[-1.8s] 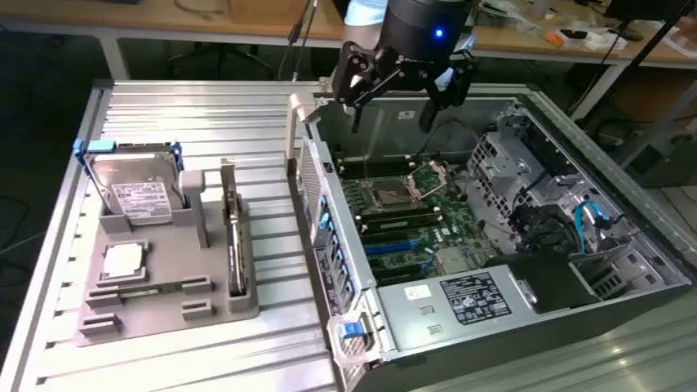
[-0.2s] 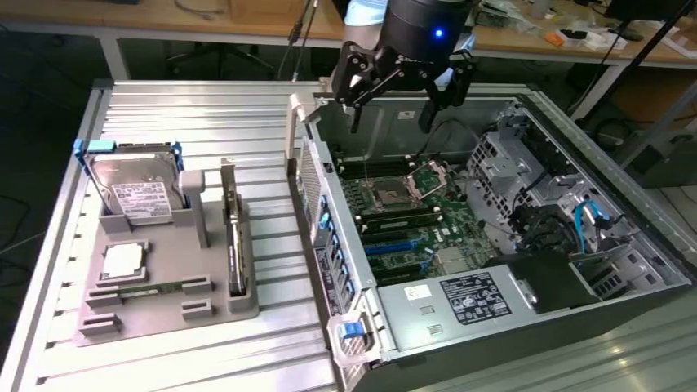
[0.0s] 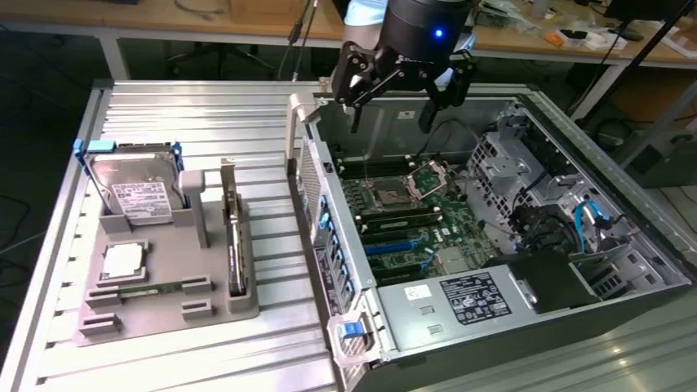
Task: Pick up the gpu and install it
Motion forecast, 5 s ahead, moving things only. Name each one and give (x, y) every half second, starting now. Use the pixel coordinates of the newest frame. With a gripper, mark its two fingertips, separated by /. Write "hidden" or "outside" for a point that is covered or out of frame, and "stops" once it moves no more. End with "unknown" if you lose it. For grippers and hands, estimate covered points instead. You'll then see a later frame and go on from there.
gripper: (420, 128)/(356, 128) (417, 129)/(358, 130) (408, 133)/(364, 133) (401, 135)/(371, 135) (393, 136)/(378, 136) (386, 136)/(385, 136) (386, 136)/(386, 136) (386, 136)/(386, 136) (383, 136)/(383, 136) (379, 136)/(378, 136) (375, 136)/(374, 136)

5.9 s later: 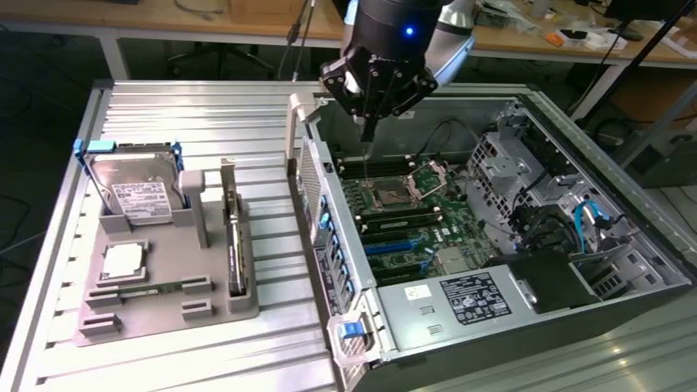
gripper: (365, 137)/(364, 137) (361, 137)/(360, 137) (357, 137)/(356, 137) (353, 137)/(353, 137) (349, 137)/(349, 137) (345, 137)/(345, 137) (343, 137)/(343, 137) (341, 137)/(340, 137) (338, 137)/(337, 137) stops

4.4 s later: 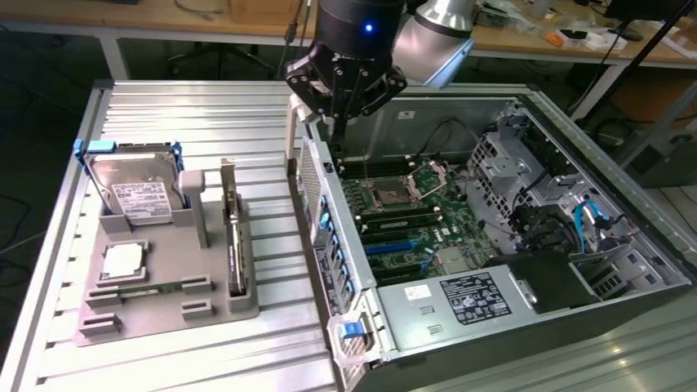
gripper: (336, 137)/(336, 137) (334, 137)/(333, 137) (331, 137)/(330, 137) (328, 138)/(328, 138) (326, 138)/(325, 138) (322, 138)/(322, 138) (317, 138)/(316, 138) (309, 139)/(308, 139) (302, 139)/(301, 139) (294, 139)/(294, 139) (287, 140)/(287, 140)

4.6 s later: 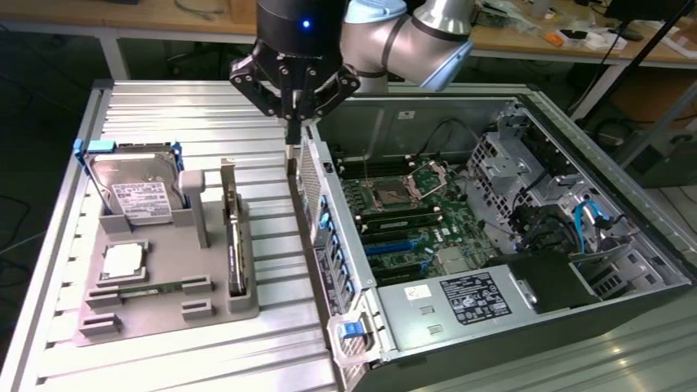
gripper: (292, 139)/(292, 139) (286, 140)/(286, 140) (280, 140)/(280, 140) (275, 140)/(274, 140) (270, 141)/(269, 141) (262, 141)/(261, 141) (253, 141)/(253, 141) (244, 142)/(244, 142) (233, 142)/(232, 142) (223, 143)/(222, 143) (217, 143)/(216, 143)

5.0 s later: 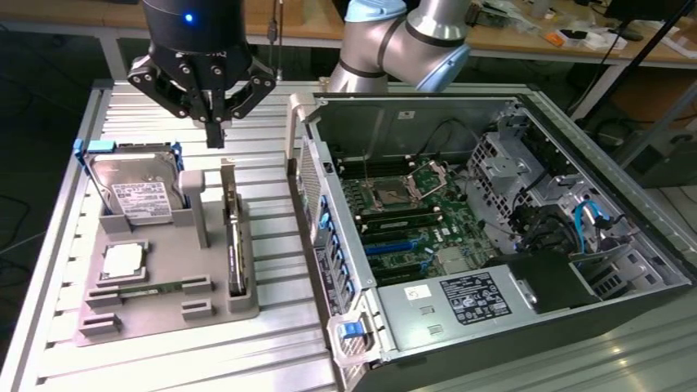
gripper: (217, 143)/(216, 143) (217, 143)/(216, 143) (217, 143)/(216, 143) (219, 143)/(214, 143) (231, 143)/(202, 143) (235, 142)/(198, 142) (235, 145)/(198, 145) (236, 152)/(197, 153) (236, 162)/(197, 163) (237, 172)/(197, 173) (238, 178)/(197, 180)

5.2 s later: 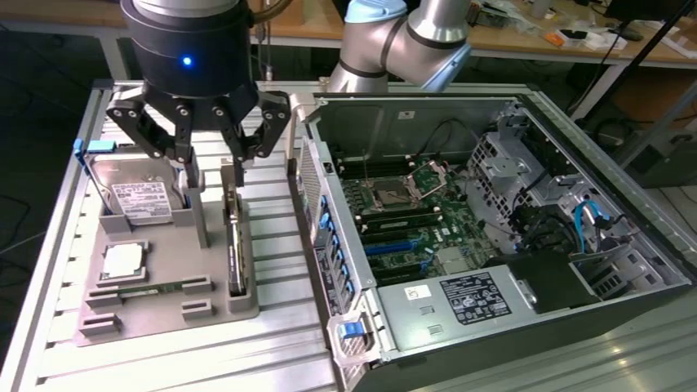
gripper: (238, 181)/(197, 183) (239, 183)/(197, 185) (239, 183)/(197, 185) (239, 185)/(198, 186) (239, 189)/(199, 190) (239, 194)/(200, 195) (240, 198)/(201, 199) (240, 201)/(201, 203) (240, 204)/(202, 206) (240, 206)/(202, 208) (241, 209)/(203, 211)

